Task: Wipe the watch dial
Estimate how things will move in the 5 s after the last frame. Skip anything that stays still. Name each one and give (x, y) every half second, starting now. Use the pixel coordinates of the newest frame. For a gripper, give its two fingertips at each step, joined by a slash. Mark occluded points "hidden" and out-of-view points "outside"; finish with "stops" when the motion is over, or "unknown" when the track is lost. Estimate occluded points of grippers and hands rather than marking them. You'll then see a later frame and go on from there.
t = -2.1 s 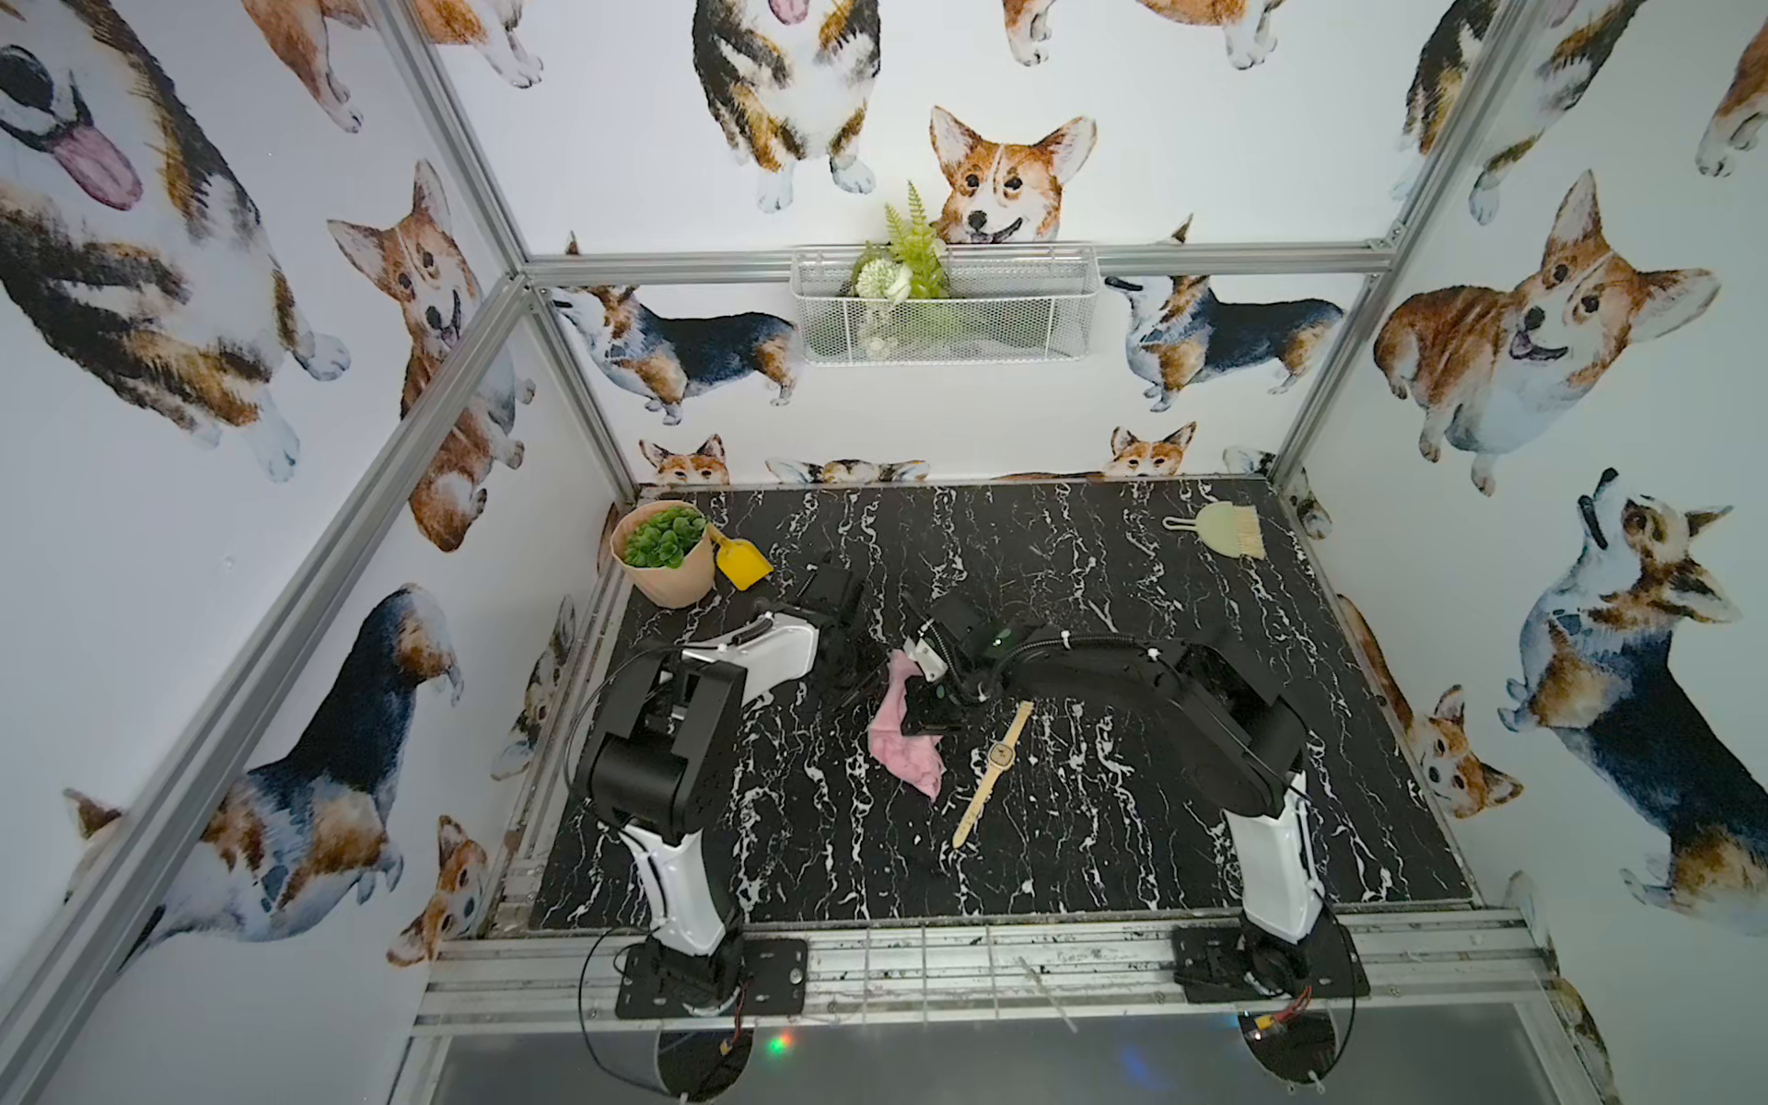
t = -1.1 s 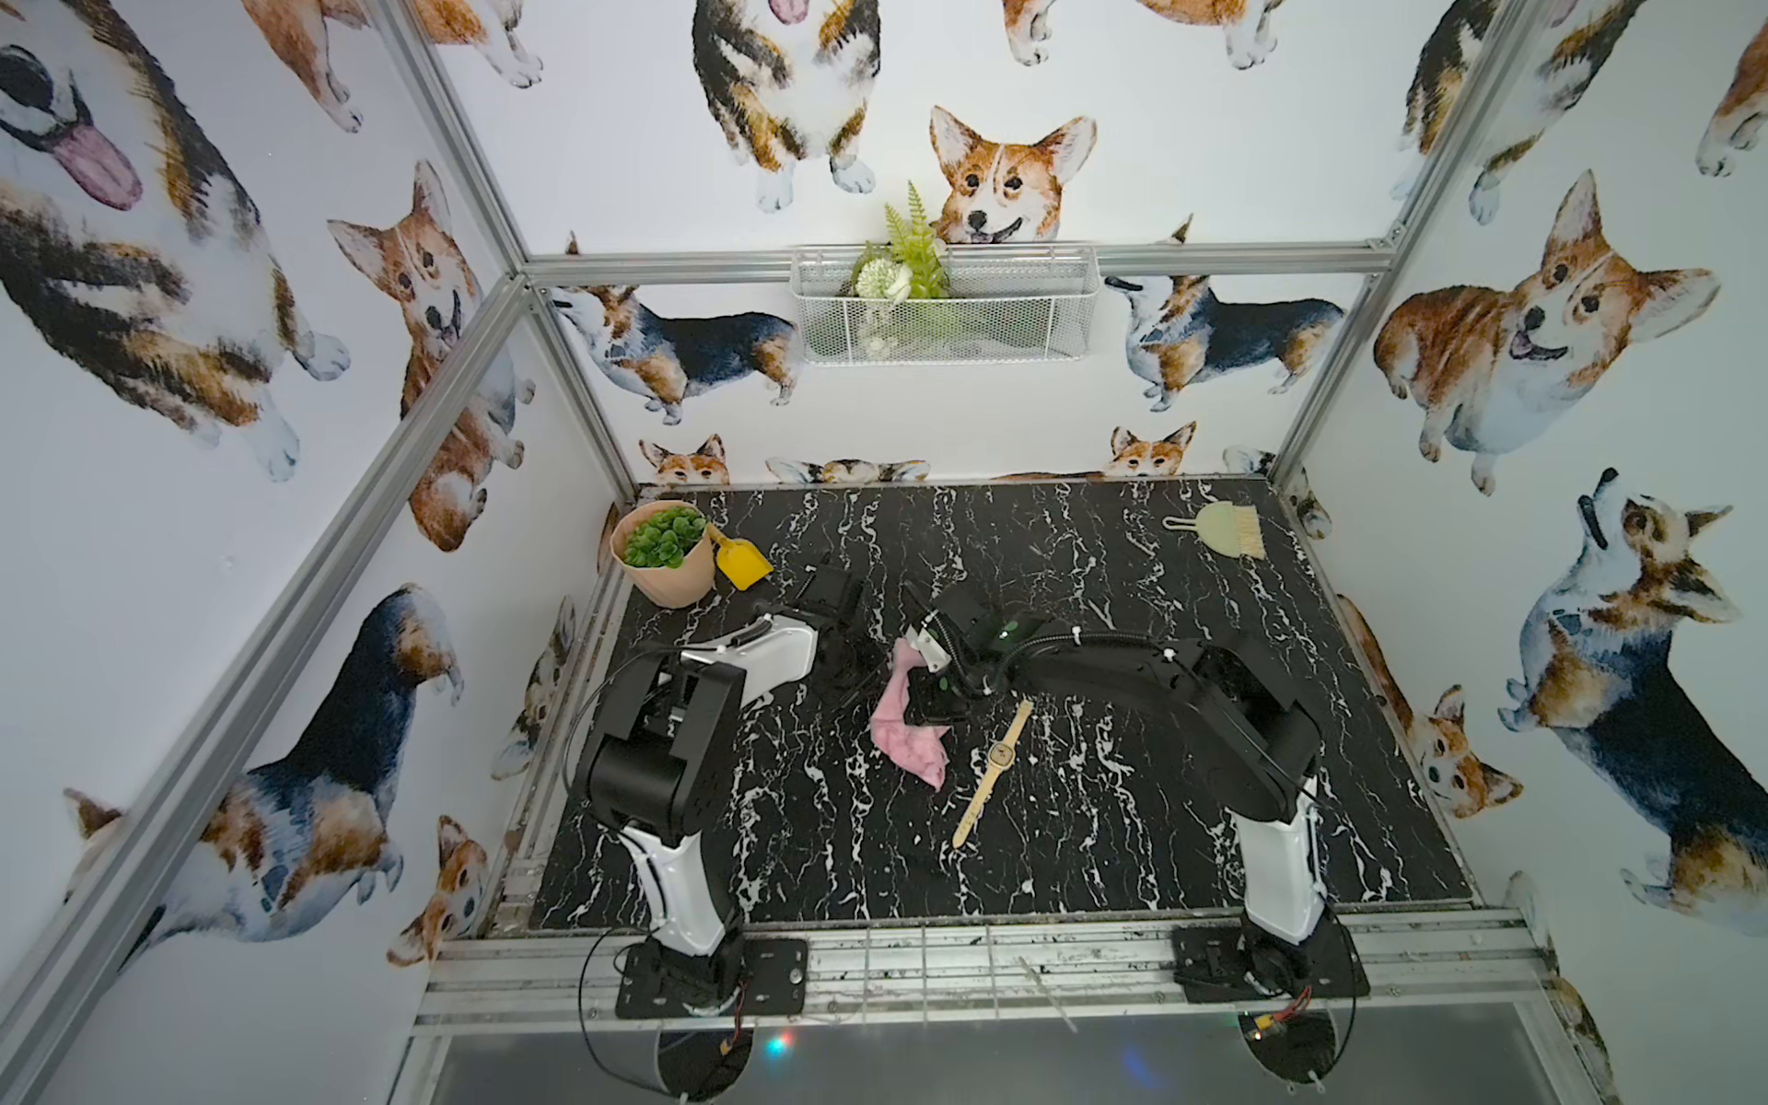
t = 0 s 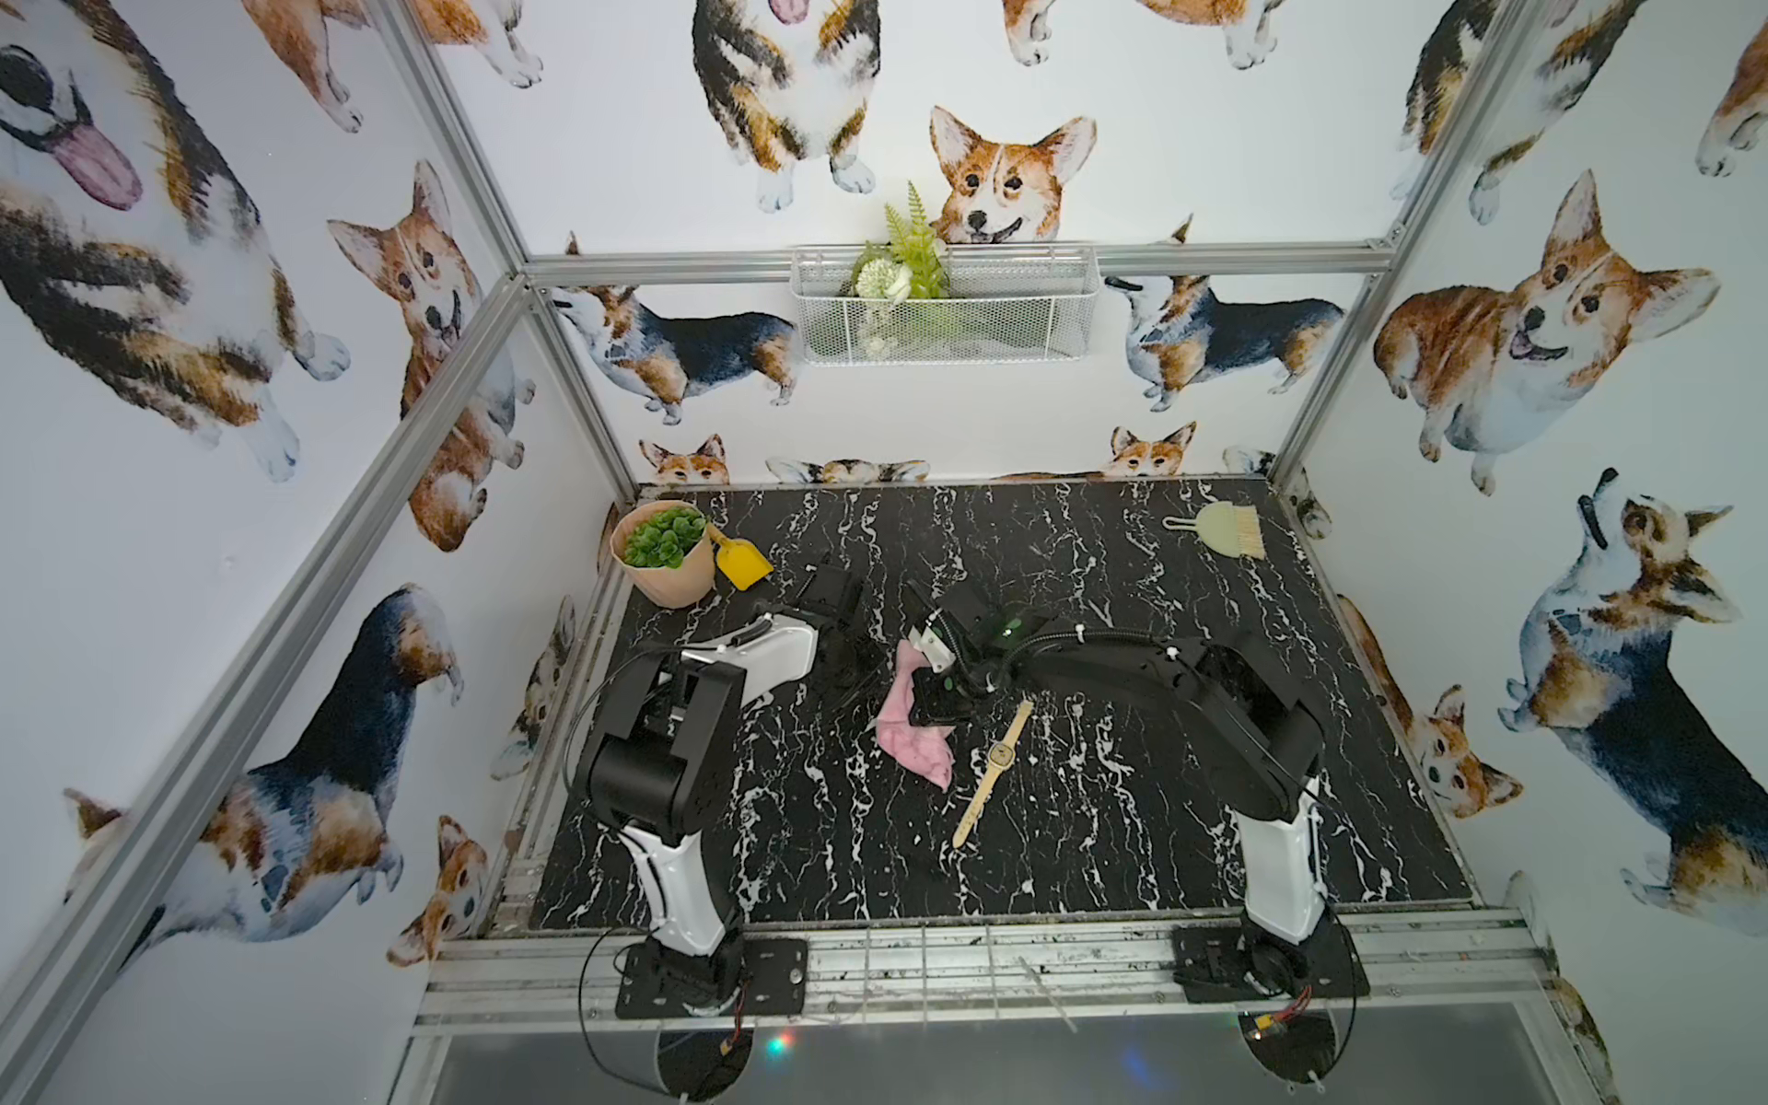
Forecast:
pink cloth: (912, 718) (917, 724) (923, 729) (928, 735) (919, 732) (911, 730) (916, 732) (924, 736) (932, 740) stops
right gripper: (909, 715)/(914, 727) (914, 721)/(920, 732) (920, 727)/(925, 738) (925, 732)/(931, 743) (917, 730)/(922, 741) (908, 727)/(913, 738) (913, 729)/(919, 740) (923, 732)/(928, 743) (932, 734)/(937, 745) stops

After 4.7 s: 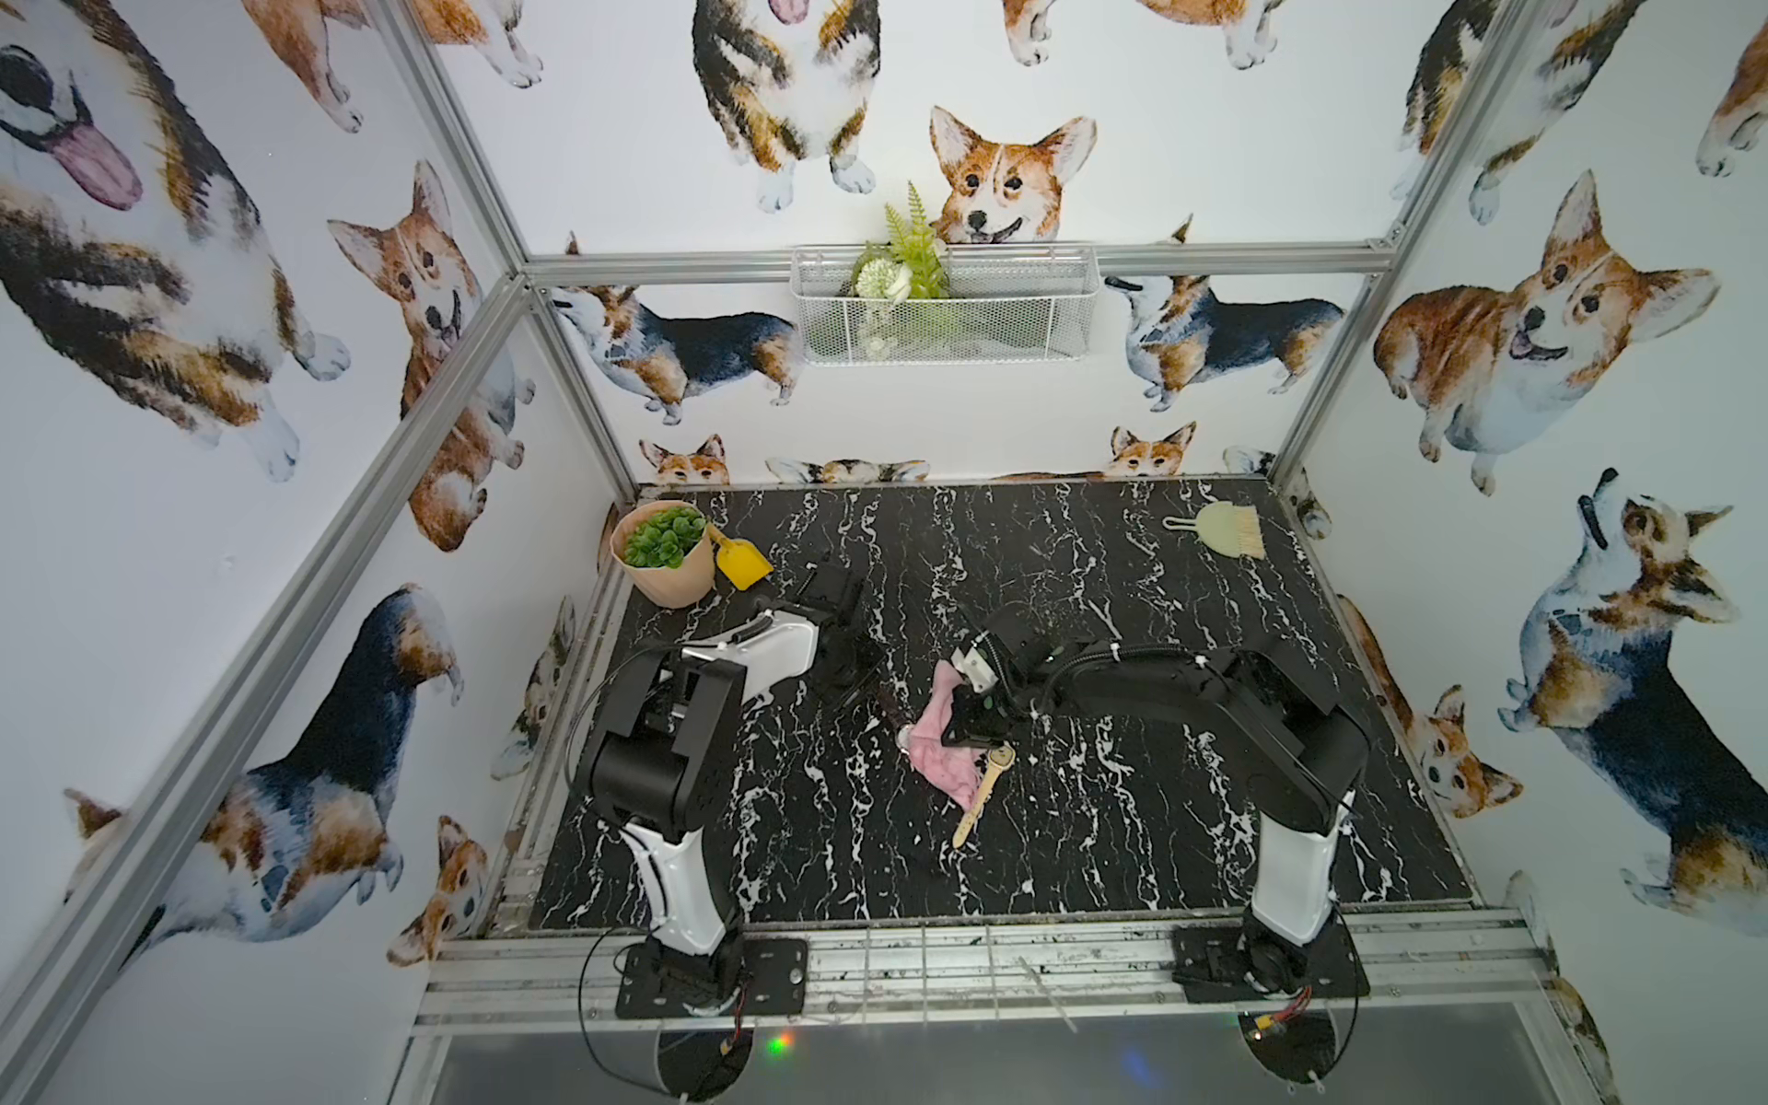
pink cloth: (937, 740) (945, 740) (950, 691) (1051, 691) (1104, 707) (1111, 718) (1104, 716) (1087, 702) (1076, 694) stops
watch with dark brown strap: (909, 738) (903, 738) (867, 740) (836, 707) (840, 708) (863, 722) (881, 686) (906, 736) (909, 738) (881, 729) (833, 745)
left gripper: (870, 699)/(881, 691) (862, 696)/(873, 688) (840, 693)/(851, 688) (824, 666)/(835, 662) (823, 670)/(834, 665) (838, 686)/(849, 680) (849, 644)/(860, 638) (877, 694)/(888, 687) (873, 694)/(884, 686) (856, 680)/(867, 674) (827, 682)/(837, 681)
right gripper: (939, 735)/(945, 746) (945, 735)/(950, 746) (950, 682)/(956, 693) (1051, 684)/(1056, 695) (1103, 703)/(1108, 714) (1110, 715)/(1116, 727) (1102, 711)/(1107, 722) (1086, 697)/(1092, 708) (1076, 689)/(1082, 700) stops

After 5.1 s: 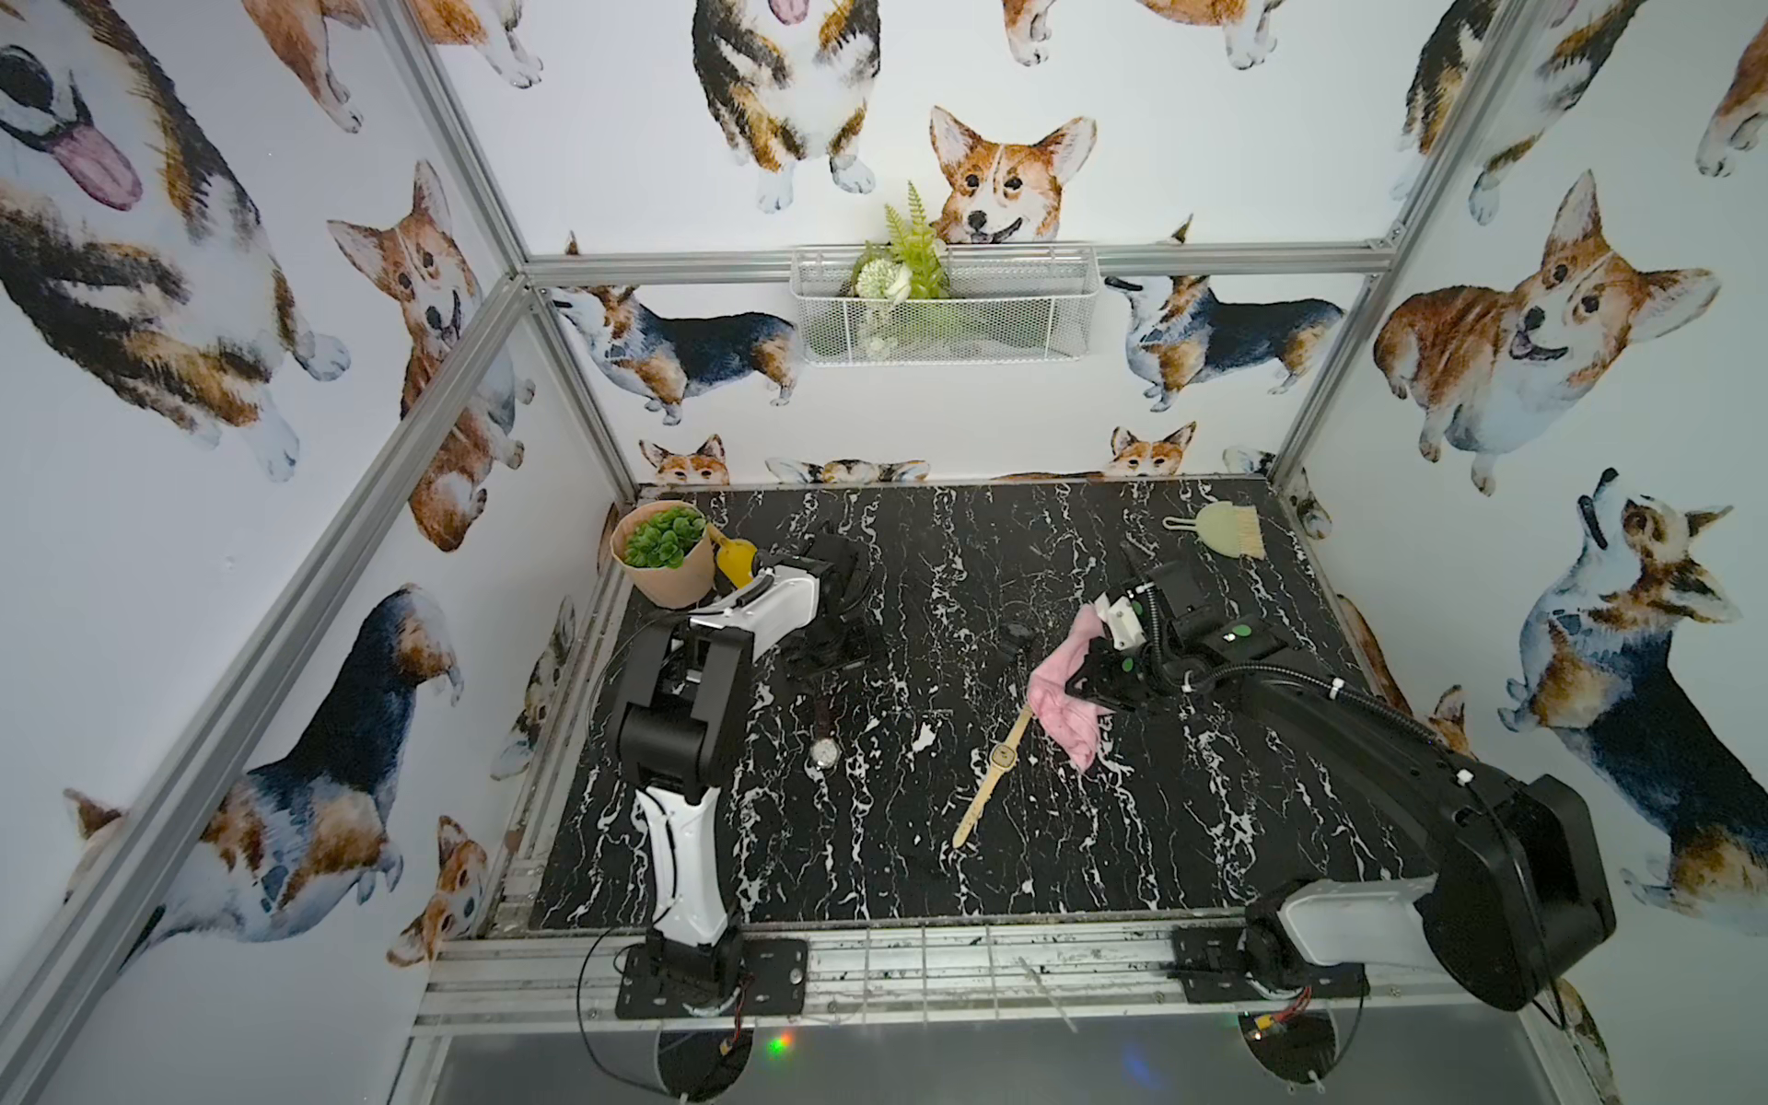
pink cloth: (1066, 688) (978, 681) (929, 678) (937, 682) (959, 649) (1060, 659) (1099, 701) (1093, 711) (1077, 713) (1115, 697) (1138, 715)
watch with dark brown strap: (823, 749) (877, 749) (910, 749) stops
left gripper: (821, 682)/(831, 682) (853, 684)/(864, 681) (867, 681)/(891, 669) (854, 671)/(909, 644) (815, 649)/(873, 613) (878, 657)/(943, 640) (946, 738)/(1004, 741) (955, 780)/(1008, 789) (939, 787)/(994, 796) (955, 792)/(972, 801) (953, 790)/(970, 798)
right gripper: (1064, 682)/(1069, 693) (977, 674)/(983, 685) (928, 671)/(933, 682) (934, 677)/(939, 688) (959, 644)/(964, 655) (1059, 654)/(1064, 665) (1097, 697)/(1103, 708) (1091, 707)/(1097, 718) (1077, 707)/(1083, 718) (1113, 692)/(1118, 703) (1138, 710)/(1144, 721)

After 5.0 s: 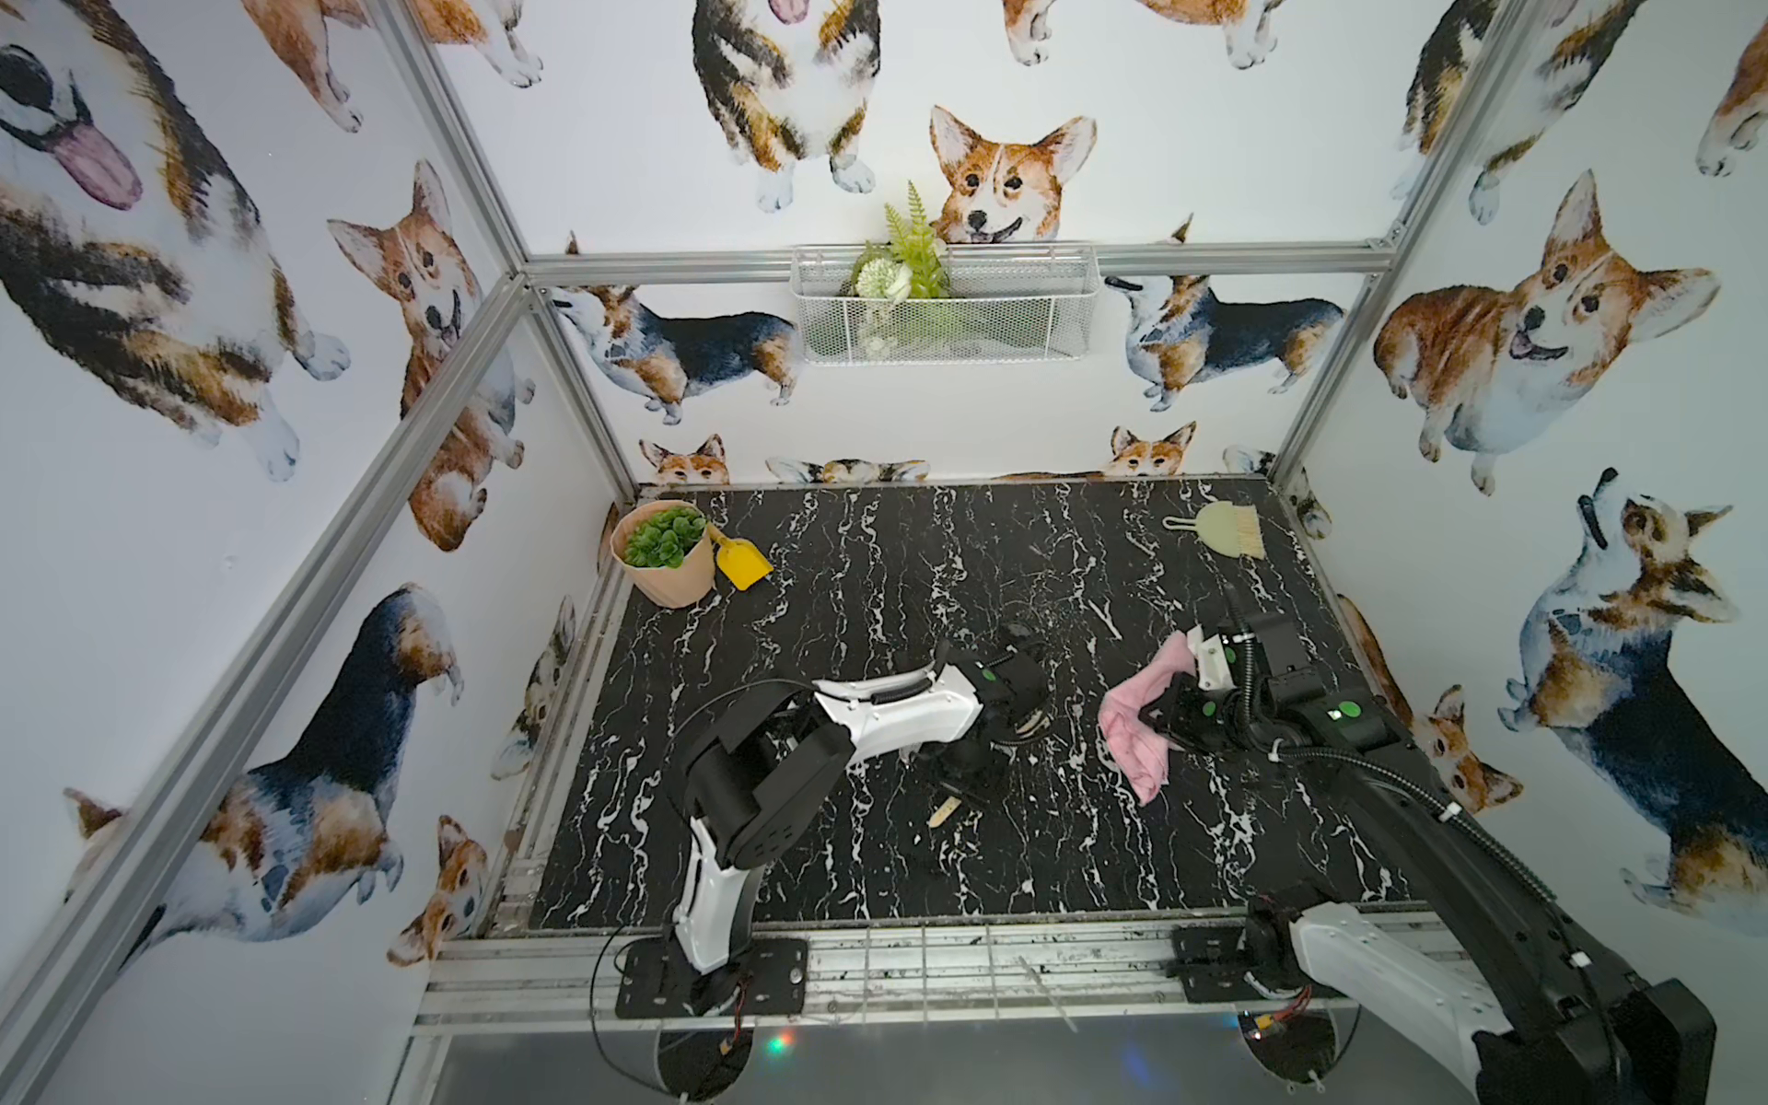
pink cloth: (1138, 715) (1066, 707) (1037, 692) (1008, 677) (999, 685) (989, 700) (985, 711) stops
watch with dark brown strap: (912, 749) (906, 746) (901, 736) (895, 727) (891, 726) (884, 729) (878, 729) (874, 728) (855, 720) (826, 710) (826, 710)
watch with beige strap: (986, 765) (984, 740) (977, 732) stops
left gripper: (953, 790)/(970, 798) (937, 754)/(950, 760) (934, 742)/(949, 747) (931, 729)/(947, 735) (903, 714)/(950, 720) (895, 722)/(942, 727) (887, 729)/(938, 735) (881, 732)/(937, 738) (877, 725)/(930, 730) (870, 713)/(920, 718) (889, 729)/(937, 738)
right gripper: (1138, 710)/(1144, 721) (1064, 702)/(1069, 713) (1033, 685)/(1039, 696) (1003, 669)/(1008, 680) (996, 677)/(1002, 688) (986, 691)/(991, 702) (982, 704)/(988, 715) stops

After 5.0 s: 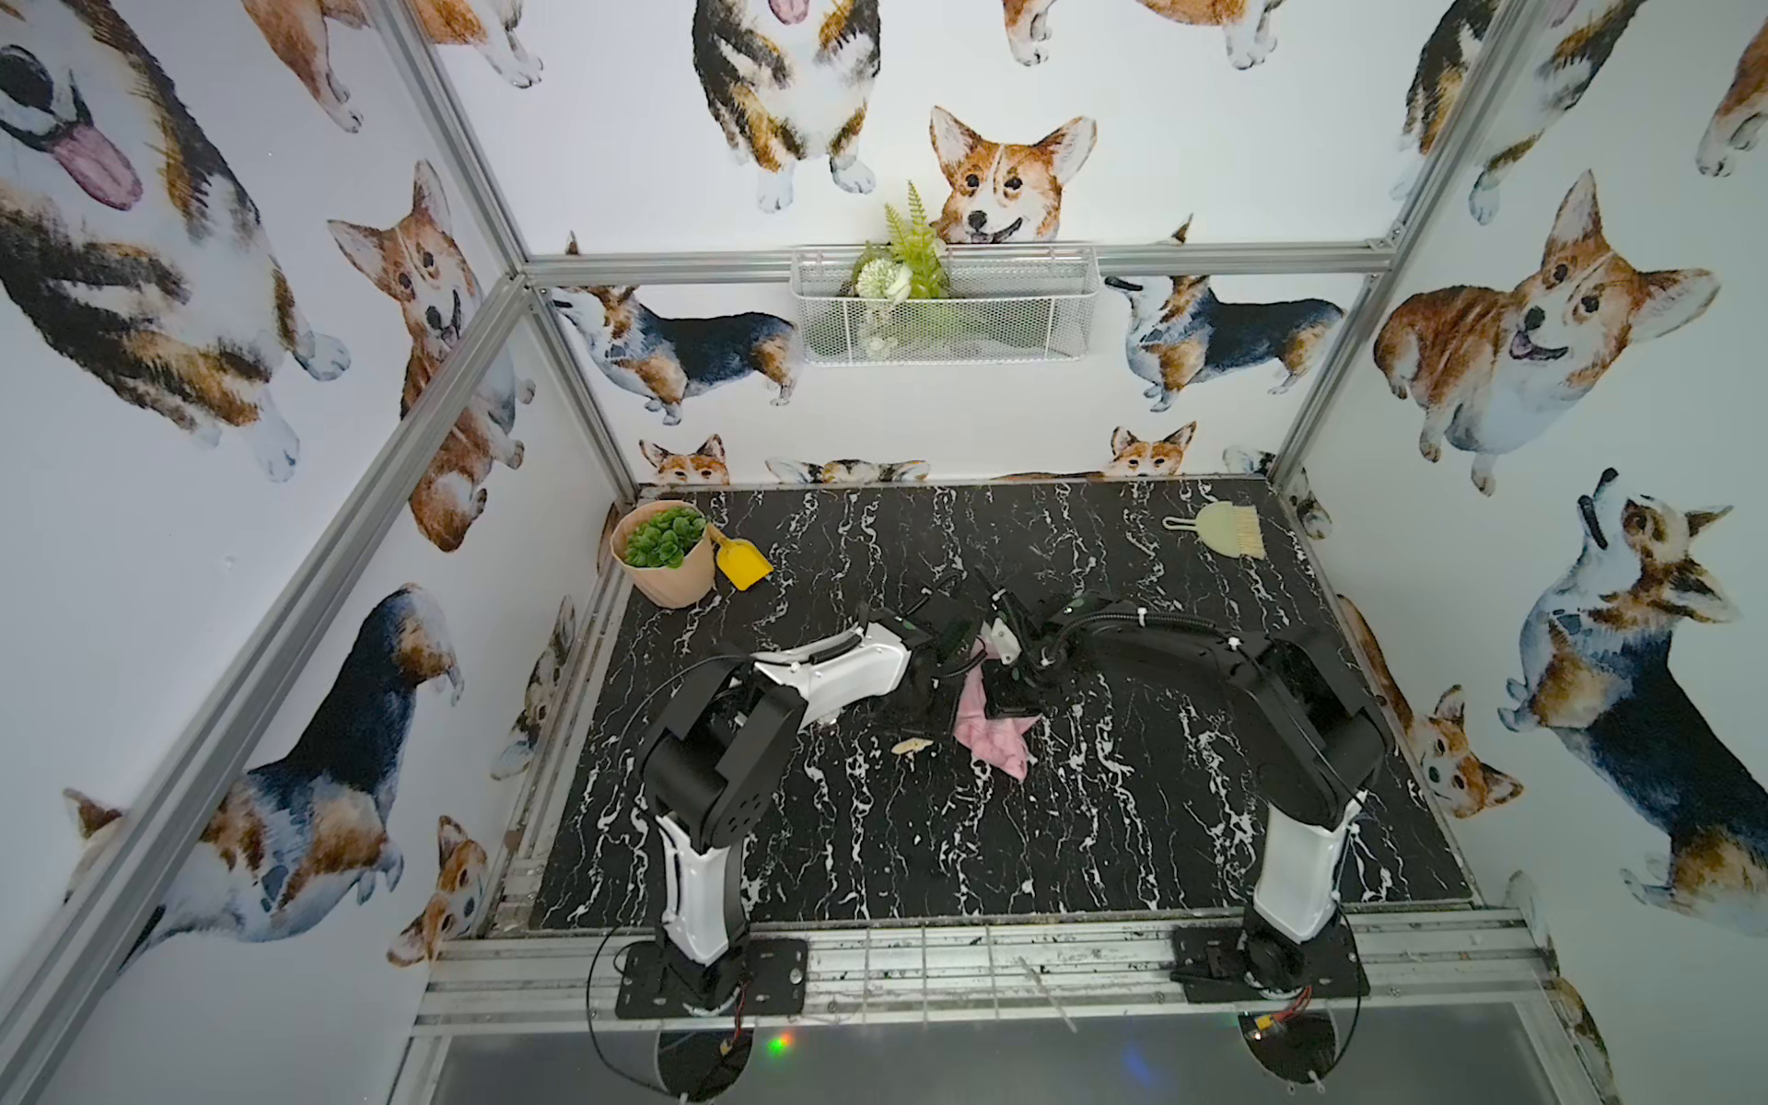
watch with beige strap: (970, 727) (970, 727) (970, 727) (970, 727) (968, 727) (967, 727) (967, 729) (993, 728) (1017, 727) stops
left gripper: (889, 729)/(937, 738) (903, 729)/(937, 735) (920, 732)/(937, 735) (920, 732)/(937, 735) (920, 732)/(937, 735) (919, 732)/(936, 735) (918, 732)/(934, 735) (910, 728)/(932, 731) (911, 725)/(939, 728) (941, 731)/(969, 734) (945, 725)/(973, 728)
right gripper: (986, 710)/(992, 721) (989, 713)/(994, 724) (1014, 710)/(1019, 721) (1000, 680)/(1005, 691) (994, 703)/(999, 714) (990, 711)/(995, 722) (973, 708)/(979, 719) (994, 714)/(1000, 725) (1017, 722)/(1023, 733) stops

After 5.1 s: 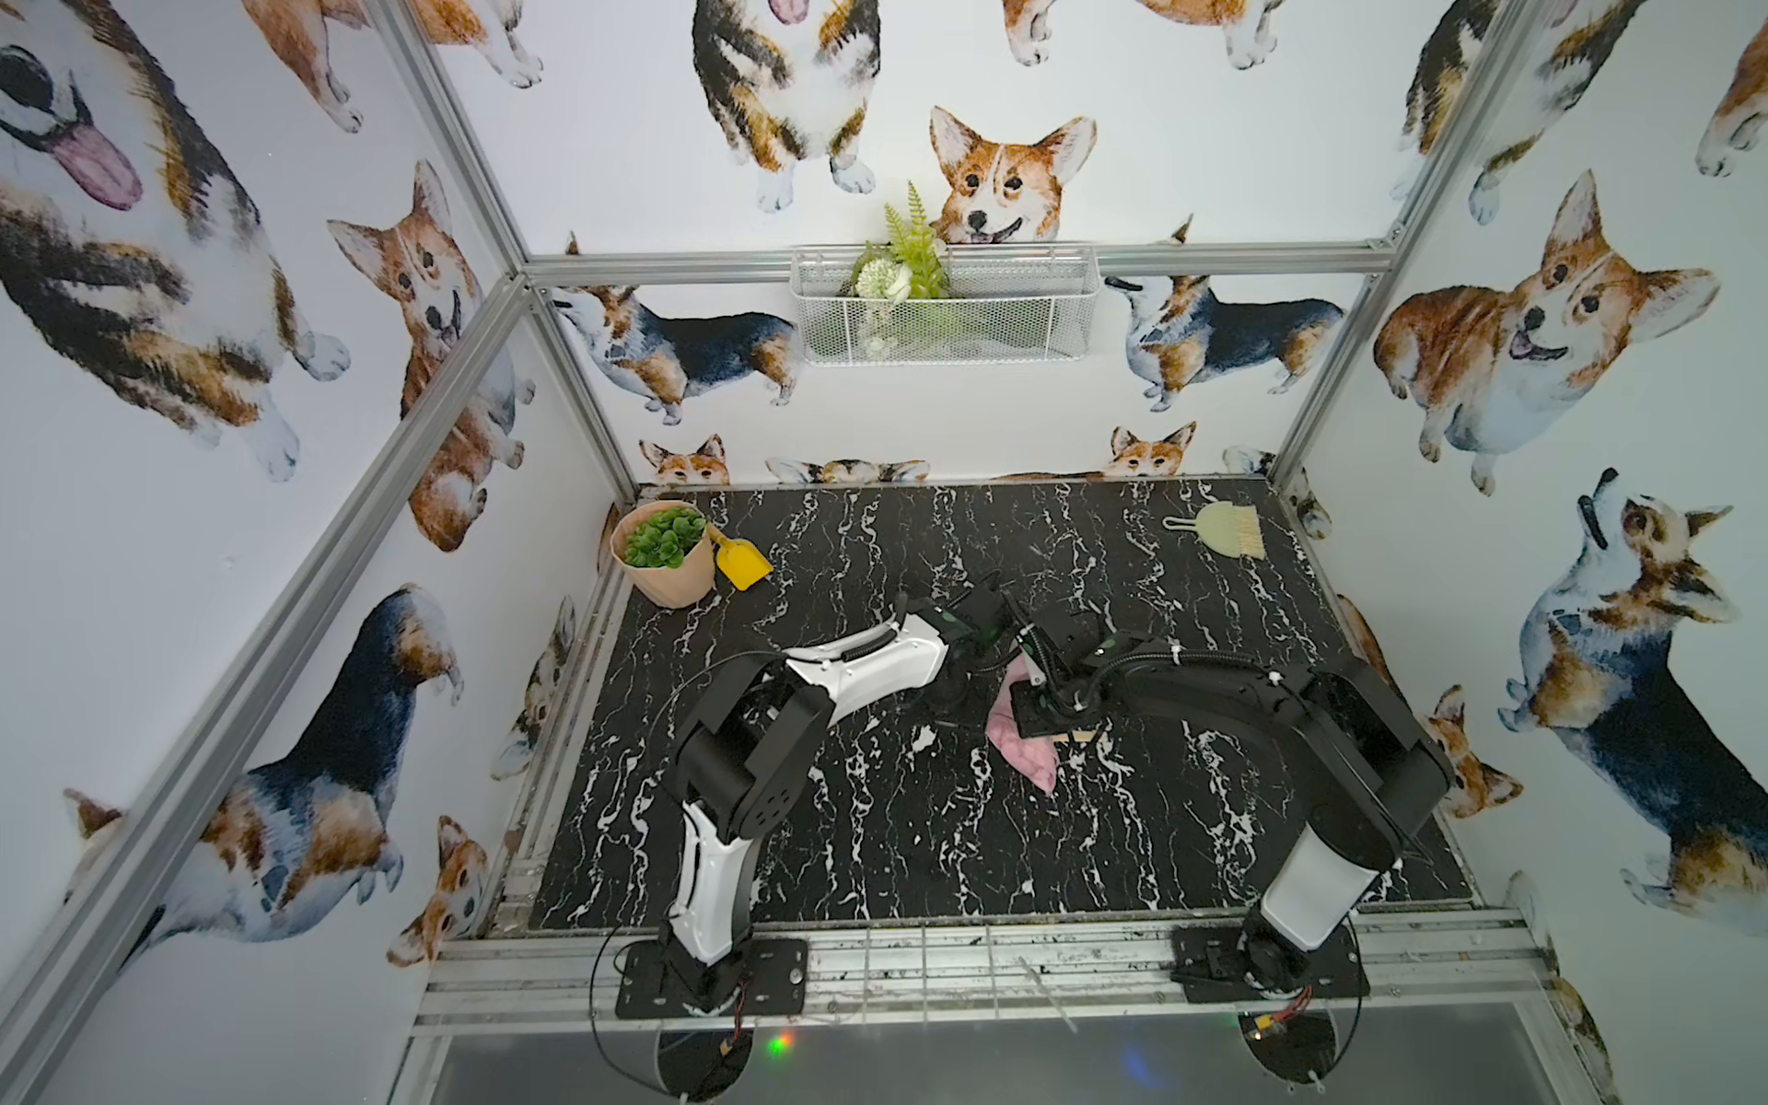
pink cloth: (1019, 729) (1017, 729) (1018, 729) (1023, 730) (1051, 738) (1054, 740) (1049, 739) (1044, 738) (1041, 735) stops

